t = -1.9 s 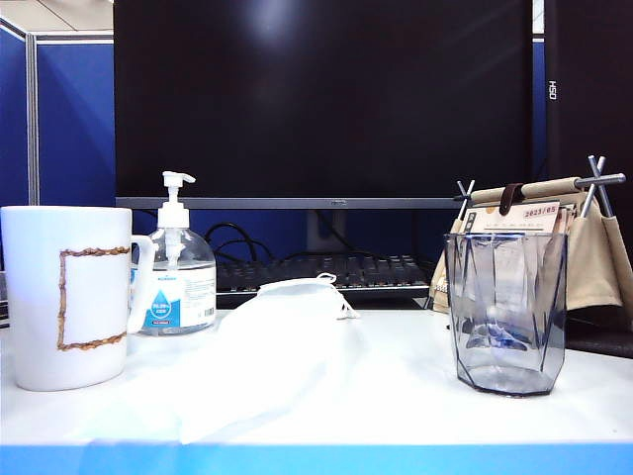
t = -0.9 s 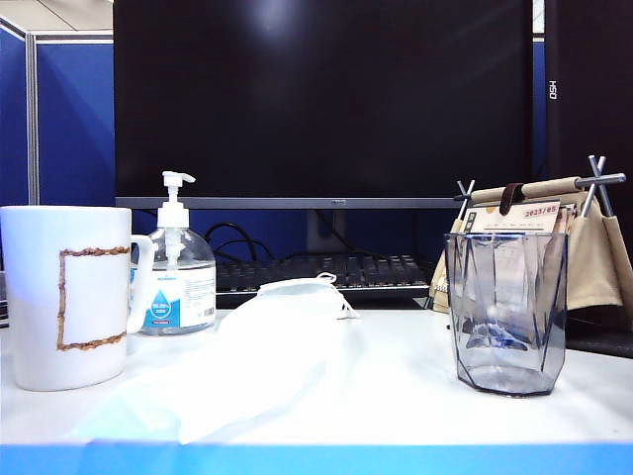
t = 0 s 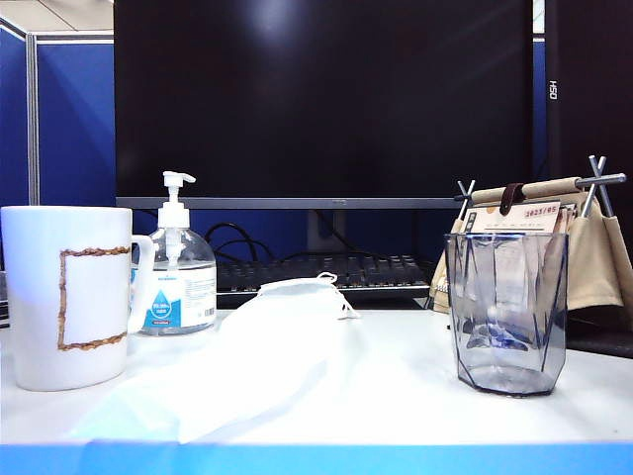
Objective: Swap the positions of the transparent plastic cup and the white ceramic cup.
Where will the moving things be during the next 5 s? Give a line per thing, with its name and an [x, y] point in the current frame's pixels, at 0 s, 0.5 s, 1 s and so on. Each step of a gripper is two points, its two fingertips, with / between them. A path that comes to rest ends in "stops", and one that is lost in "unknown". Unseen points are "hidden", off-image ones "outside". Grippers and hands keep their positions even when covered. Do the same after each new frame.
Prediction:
white ceramic cup: [72, 295] [72, 295] [72, 295] [72, 295] [72, 295] [69, 295] [57, 299] [67, 288] [77, 280] stops
robot's left gripper: outside outside outside outside/[53, 170] outside/[69, 203] outside/[72, 256] [1, 280]/[50, 263] [21, 280]/[23, 279] stops
robot's right gripper: outside outside outside outside outside outside outside/[618, 10] [577, 41]/[612, 103] [568, 130]/[622, 205] [559, 183]/[618, 255] [513, 204]/[569, 268]

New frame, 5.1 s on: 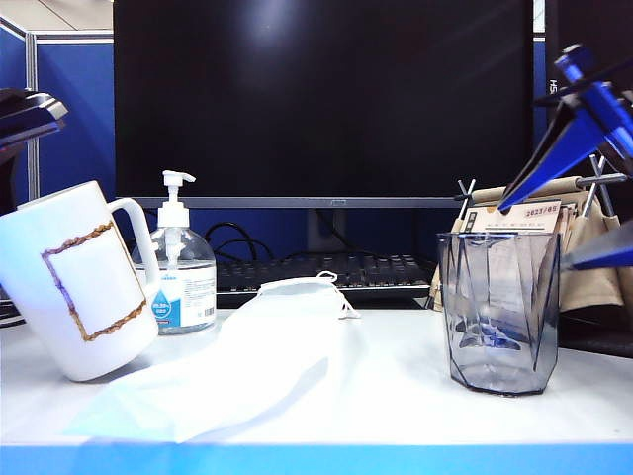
white ceramic cup: [77, 280] [77, 280] [77, 280] [77, 280] [85, 223] [136, 165] [279, 183] [374, 200] [452, 226] [473, 272] [479, 292]
transparent plastic cup: [500, 312] [504, 310] [509, 305] [521, 270] [506, 183] [525, 70] [539, 21] [547, 5] [554, 0] [563, 1] [567, 2]
robot's left gripper: [24, 280]/[27, 279] [24, 279]/[27, 279] [25, 278]/[27, 278] [25, 278]/[28, 278] [50, 214]/[52, 213] [112, 165]/[114, 164] [254, 168]/[256, 167] [337, 181]/[339, 181] [422, 208]/[423, 207] [439, 232]/[441, 232] [446, 258]/[448, 258]
robot's right gripper: [511, 203]/[567, 266] [529, 248]/[580, 293] [537, 263]/[567, 289] [555, 313]/[560, 316] [527, 226]/[530, 229] [542, 105]/[545, 109] [573, 44]/[576, 47] [586, 7]/[590, 11] [596, 5]/[599, 8] [605, 13]/[609, 16] [607, 8]/[611, 11]

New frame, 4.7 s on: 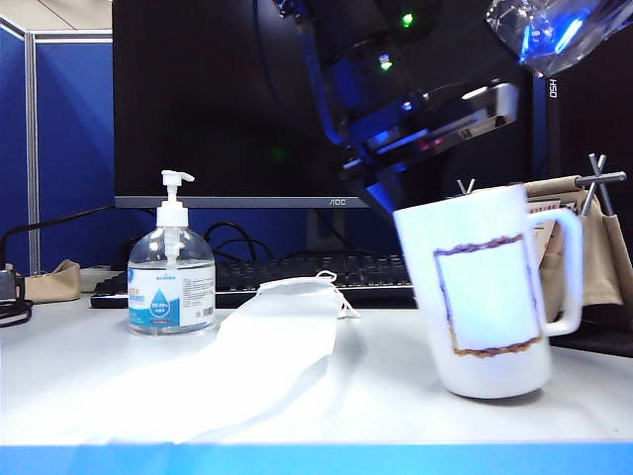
transparent plastic cup: [566, 2] [567, 1] [568, 1] [569, 1] [570, 0] [535, 0] [509, 0] hidden [54, 38] [61, 139] [103, 289]
robot's left gripper: [450, 256]/[452, 256] [445, 257]/[447, 257] [455, 243]/[468, 242] [433, 240]/[468, 242] [423, 127]/[459, 120] [242, 16]/[246, 17] outside outside stops
robot's right gripper: [606, 13]/[610, 16] [607, 8]/[611, 11] [609, 11]/[613, 14] [611, 15]/[615, 18] [609, 10]/[613, 13] outside outside outside [96, 96]/[101, 100] [73, 187]/[77, 189] [135, 302]/[139, 303]

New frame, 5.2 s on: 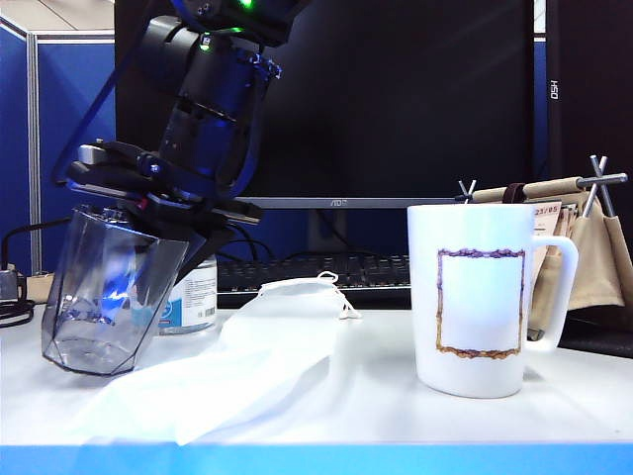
transparent plastic cup: [112, 291] [111, 299] [83, 284] [82, 306] [82, 313] stops
robot's right gripper: [141, 303]/[145, 303] [143, 312]/[147, 312] [121, 304]/[125, 305] [104, 293]/[125, 294] [82, 263]/[116, 268] [93, 217]/[126, 224] outside outside outside outside outside

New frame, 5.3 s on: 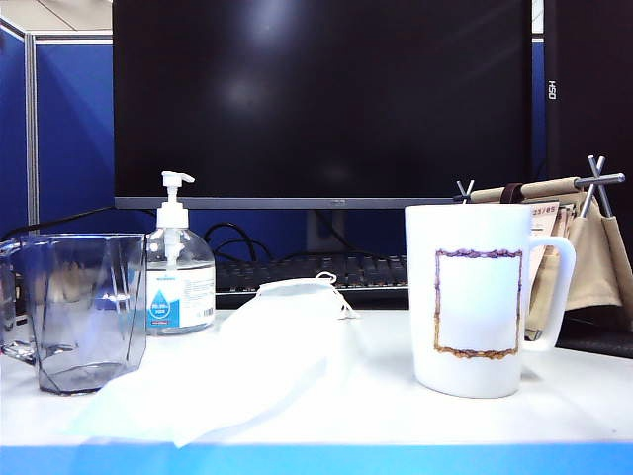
robot's left gripper: [6, 70]/[7, 70] [18, 148]/[19, 147] [17, 145]/[18, 144] outside stops

